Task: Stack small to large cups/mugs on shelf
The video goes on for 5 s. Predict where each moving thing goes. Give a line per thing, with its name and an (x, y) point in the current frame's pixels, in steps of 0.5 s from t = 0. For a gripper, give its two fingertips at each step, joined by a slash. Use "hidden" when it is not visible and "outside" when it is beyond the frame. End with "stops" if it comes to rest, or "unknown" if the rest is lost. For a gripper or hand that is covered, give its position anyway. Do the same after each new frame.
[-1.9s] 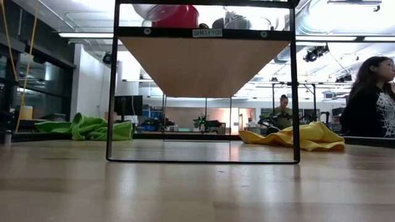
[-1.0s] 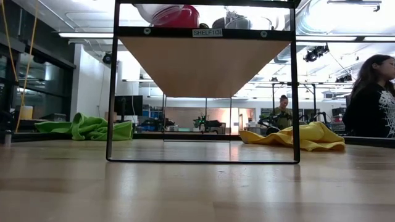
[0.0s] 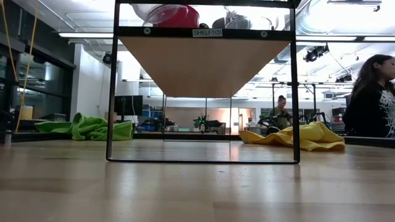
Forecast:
translucent plastic measuring cup: (157, 5) (157, 8) (156, 12) (155, 14) (156, 15) stops
robot's left gripper: (135, 7)/(135, 7) (139, 18)/(139, 18) (135, 21)/(140, 17) (142, 14)/(155, 3) (146, 12)/(158, 1) (149, 11)/outside outside outside outside outside outside

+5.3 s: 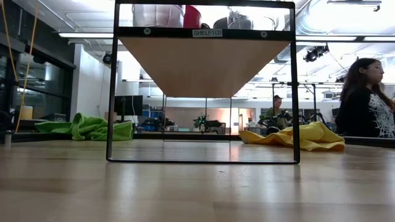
robot's left gripper: outside outside outside outside outside outside outside outside outside (94, 13)/(94, 13) (97, 42)/(97, 42)

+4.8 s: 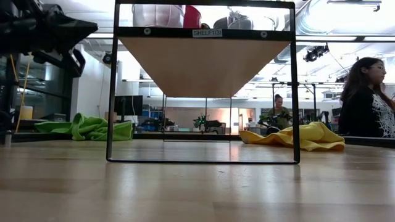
robot's left gripper: (96, 27)/(96, 27) (97, 51)/(97, 51) stops
robot's right gripper: outside outside outside outside outside (306, 7)/(306, 7) (302, 24)/(302, 24) (301, 41)/(301, 41) (304, 63)/(304, 63) stops

